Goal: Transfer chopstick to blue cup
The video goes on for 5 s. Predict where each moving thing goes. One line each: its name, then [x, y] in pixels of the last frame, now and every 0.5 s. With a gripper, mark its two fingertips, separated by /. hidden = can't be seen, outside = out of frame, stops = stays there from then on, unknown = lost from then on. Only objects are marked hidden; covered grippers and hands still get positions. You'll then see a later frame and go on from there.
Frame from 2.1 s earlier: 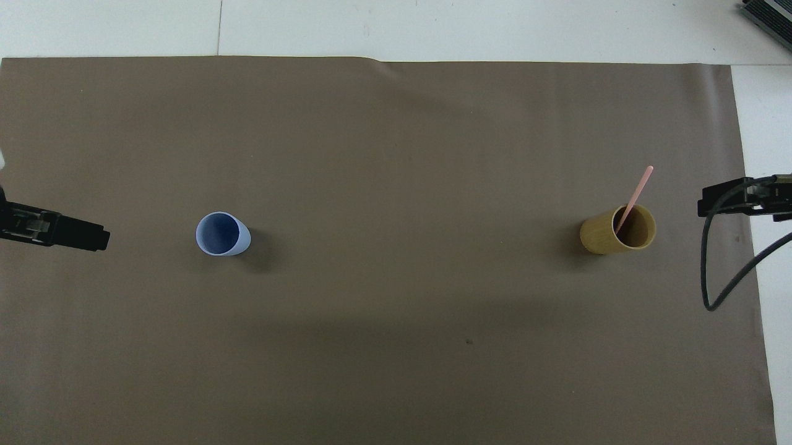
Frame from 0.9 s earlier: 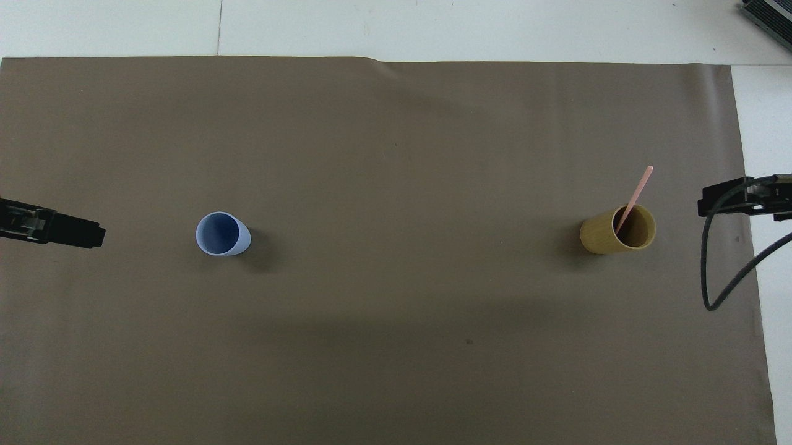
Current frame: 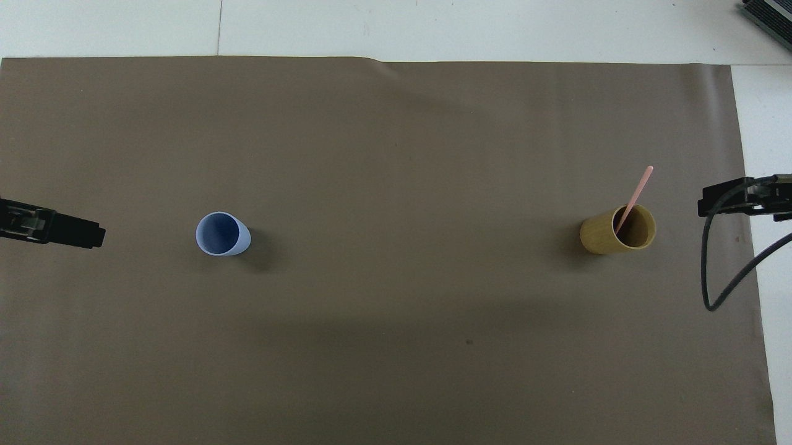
blue cup: [223, 234] [223, 234] [223, 234] [223, 234] [223, 234] [223, 234] [223, 234] [223, 234] [223, 234] [247, 224] [304, 220]
robot's left gripper: [95, 236]/[21, 223] [95, 236]/[21, 223] [95, 236]/[21, 223] [96, 236]/[22, 224] [122, 244]/[55, 232] [168, 235]/[110, 226] [196, 222]/[145, 219] [217, 229]/[171, 227] [211, 232]/[195, 231] [216, 216]/[213, 216] [298, 220]/[296, 219]
robot's right gripper: [773, 212]/[703, 208] [773, 212]/[704, 208] [766, 212]/[697, 209] [772, 212]/[703, 208] [773, 212]/[704, 208] [782, 210]/[712, 204] [789, 211]/[720, 204] [789, 210]/[720, 204] [778, 202]/[711, 201] [773, 202]/[708, 202] [787, 209]/[722, 208]

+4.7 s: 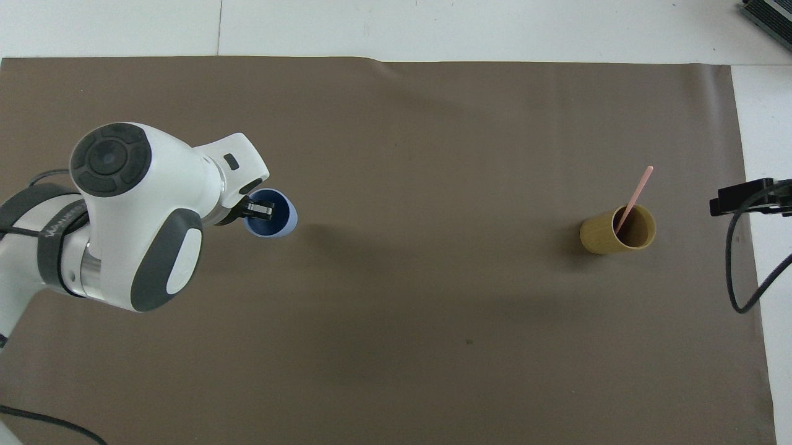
blue cup: [270, 214] [336, 225] [373, 231] [382, 232] stops
pink chopstick: [632, 203] [632, 203] [632, 203] [632, 203] [632, 203] [632, 203] [631, 204] [644, 205] [660, 201] [610, 197] hidden
robot's left gripper: [250, 209]/[247, 209] [332, 228]/[330, 227] [356, 224]/[353, 223] [372, 233]/[370, 232] [380, 233]/[352, 227] [331, 198]/[282, 194] [195, 185]/[139, 178] [124, 193]/[58, 184] [103, 201]/[31, 190] [85, 220]/[9, 208] [81, 223]/[5, 208]
robot's right gripper: [779, 207]/[714, 207] [785, 204]/[720, 203] [779, 189]/[714, 188] [700, 158]/[645, 160] [663, 173]/[626, 175] [654, 182]/[629, 183] [648, 176]/[630, 177] [659, 166]/[655, 166] [725, 155]/[719, 155] [621, 158]/[616, 159] [490, 174]/[485, 176]

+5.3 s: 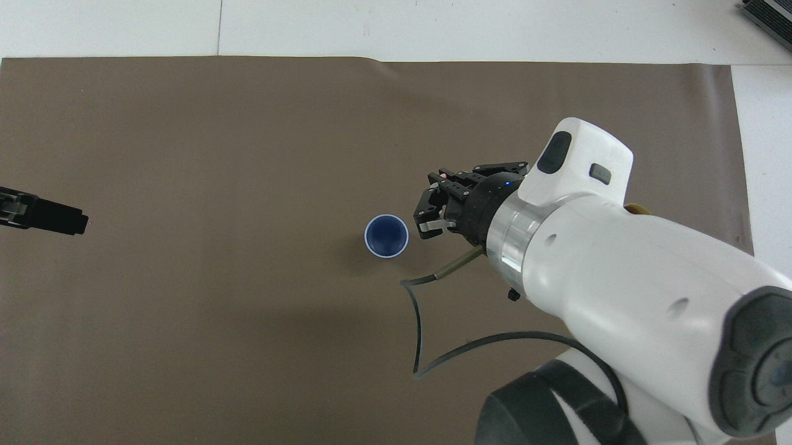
robot's right gripper: [447, 176]/[442, 179] [391, 187]/[386, 190] [381, 199]/[377, 202] [396, 196]/[371, 210] [427, 182]/[372, 202] [557, 198]/[495, 199] [702, 202]/[637, 188] [768, 200]/[697, 184] [762, 205]/[692, 193] [767, 205]/[698, 195] [760, 204]/[693, 198]

